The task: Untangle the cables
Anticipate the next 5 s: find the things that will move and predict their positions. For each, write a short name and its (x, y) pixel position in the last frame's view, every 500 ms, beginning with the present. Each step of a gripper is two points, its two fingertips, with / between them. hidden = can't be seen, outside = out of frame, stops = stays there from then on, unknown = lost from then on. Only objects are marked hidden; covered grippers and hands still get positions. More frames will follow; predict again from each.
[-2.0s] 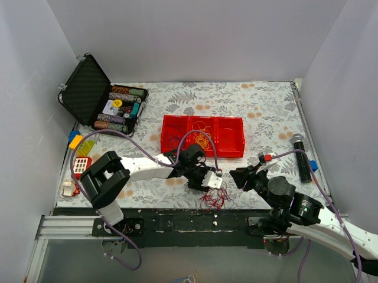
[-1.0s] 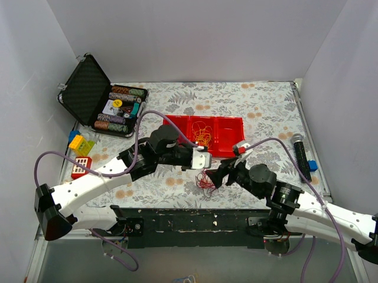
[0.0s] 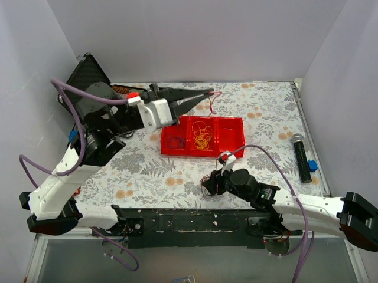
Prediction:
red cable: (212, 134) (175, 113) (134, 99) (93, 85) (149, 82) (215, 74) (243, 79) (230, 67) (243, 89) (246, 89) (234, 77)
purple cable: (209, 186) (212, 187) (215, 189) (218, 190) stops
red cable: (210, 186) (213, 188) (217, 189) (220, 191) stops
robot's left gripper: (215, 90)/(215, 92) (180, 24)/(182, 27) outside outside (141, 10)/(144, 11) (220, 20)/(222, 22) (256, 27)/(258, 29) (243, 6)/(245, 7) (256, 15)/(257, 16) (261, 18)/(262, 19) (251, 12)/(253, 13)
robot's right gripper: (202, 182)/(209, 178) (207, 192)/(216, 187) (207, 193)/(218, 187) (209, 193)/(221, 187) (205, 163)/(219, 157) (232, 155)/(244, 155) (242, 157)/(255, 158) (243, 158)/(256, 160) (244, 160)/(256, 161) stops

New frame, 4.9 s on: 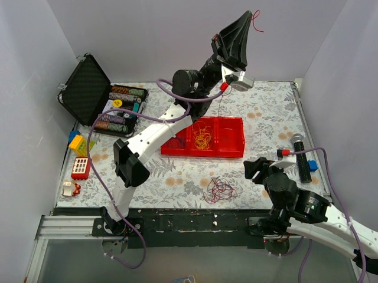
red cable: (233, 77) (239, 81) (239, 90) (240, 97) (242, 106) (233, 122) (229, 128) (230, 137) stops
robot's left gripper: (251, 12)/(252, 13) (253, 20)/(255, 21) (249, 61)/(249, 62) (244, 49)/(245, 50) (244, 65)/(245, 66) (224, 96)/(225, 97) (227, 95)/(228, 96) (232, 113)/(233, 116) (241, 117)/(243, 123) (215, 141)/(216, 159) (214, 166)/(214, 181)
robot's right gripper: (245, 161)/(257, 163) (245, 161)/(257, 163) (246, 162)/(258, 163) (248, 162)/(259, 164) (249, 162)/(260, 164) (249, 163)/(261, 164) (248, 163)/(259, 165) (252, 164)/(263, 165) (254, 164)/(265, 166) (249, 163)/(261, 165) (246, 163)/(257, 165)

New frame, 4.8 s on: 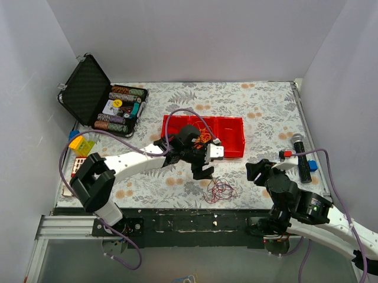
purple cable: (220, 189) (220, 188) (220, 187) (219, 178) (223, 160) (224, 120) (215, 84) (217, 86) (200, 58) (183, 30) (181, 63)
red cable: (220, 191) (220, 191) (220, 191) (218, 186) (216, 186) (205, 177) (199, 178) (197, 175) (204, 179) (211, 182) (215, 180)
robot's left gripper: (213, 162)/(212, 178) (216, 171)/(215, 183) (217, 174)/(217, 176) (223, 161)/(223, 162) (230, 144)/(230, 145) (227, 88)/(228, 90) (205, 46)/(206, 48) (207, 52)/(208, 54) (205, 47)/(207, 50) outside/(166, 1) (175, 56)/(177, 57)
robot's right gripper: (247, 164)/(258, 165) (244, 163)/(255, 164) (244, 162)/(254, 163) (232, 164)/(248, 162) (215, 162)/(230, 153) (206, 171)/(220, 162) (207, 187)/(220, 179) (210, 163)/(222, 149) (199, 168)/(203, 164) (216, 180)/(216, 180) (222, 182)/(222, 182)

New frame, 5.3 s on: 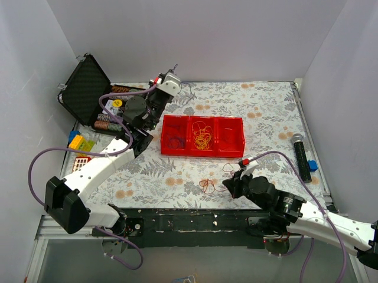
purple cable: (182, 90) (180, 100) (179, 105) (178, 110) (177, 117) (175, 126) (175, 130) stops
red cable: (216, 181) (216, 181) (216, 181) (216, 181) (216, 181) (216, 181) (216, 181) (214, 184) (210, 185) (208, 184) (214, 160)
robot's left gripper: (172, 70)/(173, 71) (169, 77)/(170, 78) (169, 84)/(170, 85) (169, 86)/(170, 87) (169, 92)/(170, 93) (172, 110)/(173, 111) (167, 116)/(169, 118) (168, 114)/(183, 127) (152, 87)/(171, 97) (126, 87)/(144, 94) (124, 92)/(142, 96)
robot's right gripper: (224, 181)/(224, 181) (226, 179)/(226, 179) (228, 179)/(228, 179) (228, 180)/(228, 180) (228, 180)/(228, 180) (226, 179)/(226, 179) (226, 179)/(226, 179) (218, 185)/(224, 182) (205, 191)/(214, 184) (207, 186)/(214, 181) (211, 154)/(211, 154)

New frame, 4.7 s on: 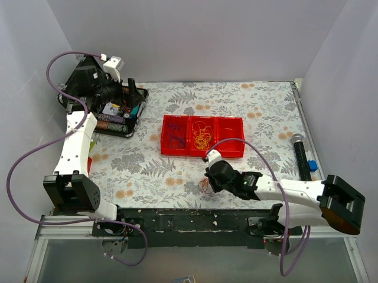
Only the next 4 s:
red cable: (208, 184) (219, 140) (229, 97) (230, 89) (227, 95) (226, 117) (227, 135) stops
robot's left gripper: (127, 92)/(144, 98) (122, 96)/(141, 98) (121, 103)/(140, 105) (122, 104)/(141, 106) (123, 107)/(141, 109) (122, 106)/(141, 108) (123, 108)/(142, 110) (122, 111)/(141, 113) (120, 111)/(140, 110)
robot's right gripper: (210, 180)/(210, 180) (225, 125)/(225, 125) (233, 89)/(233, 89) (237, 56)/(237, 56) (229, 92)/(229, 92) (233, 107)/(233, 107) (230, 131)/(230, 131) (227, 139)/(230, 138) (223, 120)/(241, 120)

